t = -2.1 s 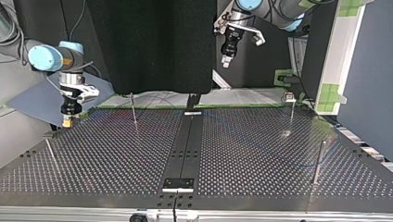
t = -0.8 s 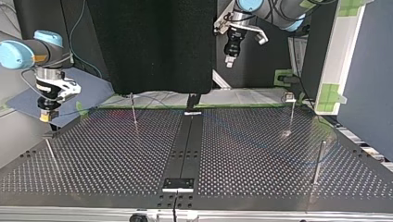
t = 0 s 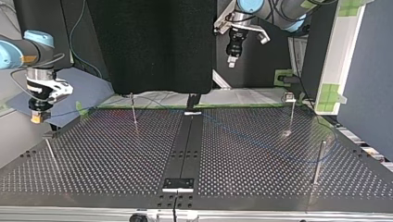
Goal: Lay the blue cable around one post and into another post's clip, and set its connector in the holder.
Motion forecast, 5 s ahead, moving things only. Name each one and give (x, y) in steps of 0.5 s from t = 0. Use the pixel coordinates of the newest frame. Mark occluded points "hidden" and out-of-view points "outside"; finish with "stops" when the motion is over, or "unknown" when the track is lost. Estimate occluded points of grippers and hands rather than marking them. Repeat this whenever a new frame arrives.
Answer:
black cable connector: (45, 116) (47, 121) (49, 123) (50, 126) (51, 128) (54, 128) (54, 130) stops
robot's right gripper: (41, 116) (44, 120) (46, 123) (46, 126) (46, 128) (51, 129) stops

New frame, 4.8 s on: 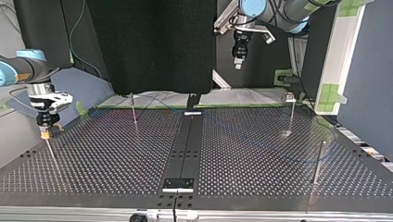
robot's right gripper: (51, 131) (49, 132) (49, 132) (50, 132) (50, 132) (48, 132) (46, 131) (40, 130) (32, 122) (31, 121) (46, 116)

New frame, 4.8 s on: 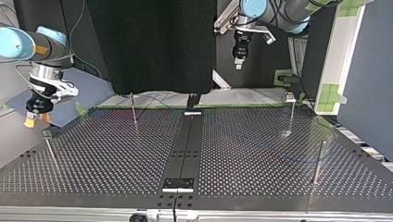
robot's left gripper: (238, 65) (234, 74) (233, 85) (234, 84) (235, 84) (236, 85) (239, 85) (247, 82) stops
robot's right gripper: (37, 120) (73, 105) (95, 107) (117, 108) (136, 98) (155, 83) (175, 74) (178, 70) stops

